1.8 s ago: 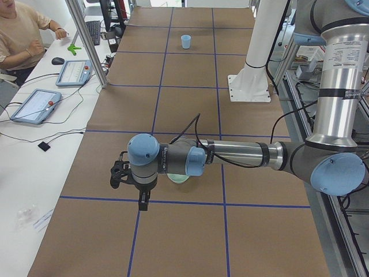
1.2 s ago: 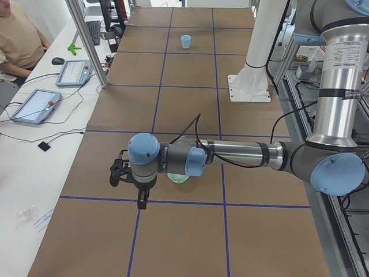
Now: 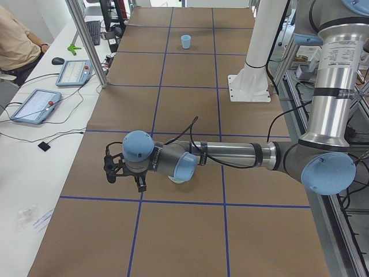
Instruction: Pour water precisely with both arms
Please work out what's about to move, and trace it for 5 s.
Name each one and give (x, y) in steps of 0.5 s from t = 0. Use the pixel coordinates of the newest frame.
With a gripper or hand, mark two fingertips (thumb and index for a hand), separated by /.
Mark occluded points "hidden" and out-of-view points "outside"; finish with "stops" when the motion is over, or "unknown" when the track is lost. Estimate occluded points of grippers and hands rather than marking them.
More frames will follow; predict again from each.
robot's left gripper: (140, 186)/(136, 165) (138, 172)/(139, 151) (149, 179)/(152, 161) (172, 189)/(176, 172) (178, 193)/(181, 176) (176, 189)/(178, 178) (173, 187)/(175, 178) (177, 175)/(177, 175) (170, 152)/(170, 152) (158, 131)/(158, 131) (158, 123)/(158, 123)

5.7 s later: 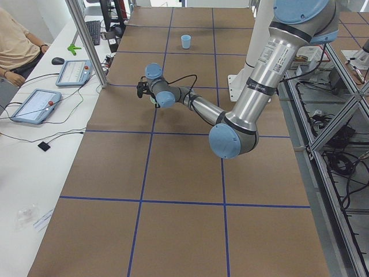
light green bowl: (159, 99) (165, 93) (172, 87) (179, 80) stops
hand on the left: (22, 78)/(25, 83) (22, 78)/(25, 83) (22, 78)/(25, 83) (22, 78)/(25, 83) (22, 78)/(25, 83) (22, 78)/(25, 83) (22, 77)/(24, 82) (19, 73)/(23, 77) (17, 68)/(21, 71) outside outside
robot's left gripper: (160, 106)/(160, 106) (172, 89)/(172, 89) (179, 81)/(179, 81) (179, 84)/(179, 84) (179, 87)/(179, 87) (179, 88)/(179, 83) (174, 87)/(175, 76) (166, 105)/(170, 93) (153, 131)/(160, 119) (147, 154)/(156, 140) (147, 157)/(156, 142)
robot's right gripper: (180, 3)/outside (180, 3)/outside (180, 3)/outside (180, 3)/outside (180, 3)/outside (180, 3)/outside (179, 6)/(179, 2) (179, 13)/(180, 9) (181, 18)/(183, 15) (184, 29)/(188, 24) (187, 35)/(192, 28)

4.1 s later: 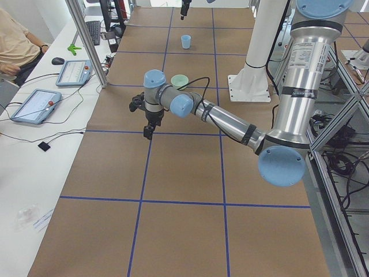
robot's left gripper: (150, 139)/(158, 126) (147, 156)/(156, 142) (147, 157)/(156, 142) (151, 153)/(159, 139) stops
robot's right gripper: (182, 21)/(185, 17) (185, 31)/(189, 26) (187, 36)/(193, 29) (185, 42)/(191, 35) (185, 46)/(192, 40) (187, 47)/(194, 41) (185, 45)/(192, 39) (182, 44)/(190, 39) stops

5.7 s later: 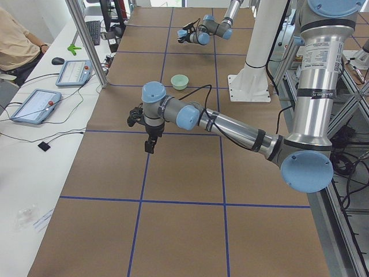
light blue cup: (182, 36) (180, 31) (177, 32) (175, 33) (180, 41) (185, 48) (189, 54) (191, 59) (190, 63) (188, 66) (187, 68)
robot's right gripper: (178, 40)/(184, 36) (176, 36)/(181, 31) (173, 37)/(178, 32) (171, 40)/(175, 35) (174, 47)/(175, 40) (183, 56)/(181, 51) (193, 64)/(188, 59) (195, 69)/(189, 64) (193, 72)/(187, 66) (192, 73)/(186, 67) (191, 74)/(186, 69)

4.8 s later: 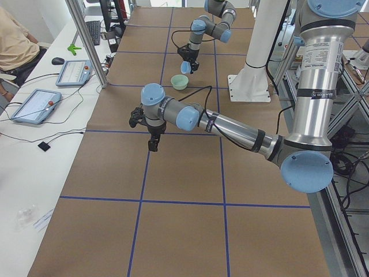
light blue cup: (187, 68) (188, 68) (188, 69) (188, 69) (189, 67) (189, 66) (185, 66) (180, 65) (173, 57) (167, 47) (167, 41)
hand on the left: (12, 94)/(13, 99) (12, 94)/(13, 99) (12, 94)/(13, 99) (12, 94)/(13, 99) (12, 94)/(13, 99) (12, 94)/(13, 99) (12, 94)/(13, 99) (12, 94)/(13, 99) (11, 94)/(13, 98) (10, 94)/(12, 98) (13, 68)/(15, 69)
robot's right gripper: (191, 74)/(185, 69) (192, 74)/(187, 68) (192, 76)/(187, 70) (193, 75)/(188, 68) (192, 74)/(187, 67) (192, 73)/(188, 66) (190, 69)/(186, 61) (184, 71)/(179, 64) (178, 66)/(176, 60) (166, 56)/(168, 49) (157, 44)/(163, 38)

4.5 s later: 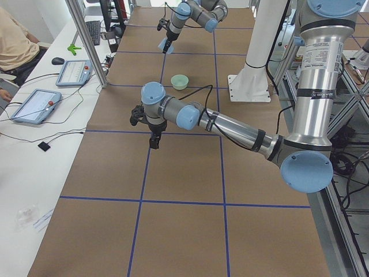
light blue cup: (166, 46) (167, 41) (168, 35) (169, 31) (172, 34) (174, 36) (176, 38) stops
hand on the left: (10, 93)/(12, 98) (13, 65)/(15, 66) (17, 37)/(18, 33) (22, 18)/(23, 12) (31, 28)/(33, 26) (40, 38)/(43, 40) (47, 46)/(51, 51) (47, 47)/(51, 51) (38, 58)/(41, 63) (27, 70)/(28, 77) (24, 75)/(25, 81)
robot's right gripper: (164, 54)/(167, 48) (157, 43)/(163, 38) (160, 36)/(166, 32) (166, 35)/(173, 32) (171, 38)/(177, 35) (172, 41)/(179, 36) (170, 40)/(178, 35) (173, 40)/(182, 35) (178, 40)/(187, 35) (178, 37)/(187, 32) (173, 27)/(181, 20)

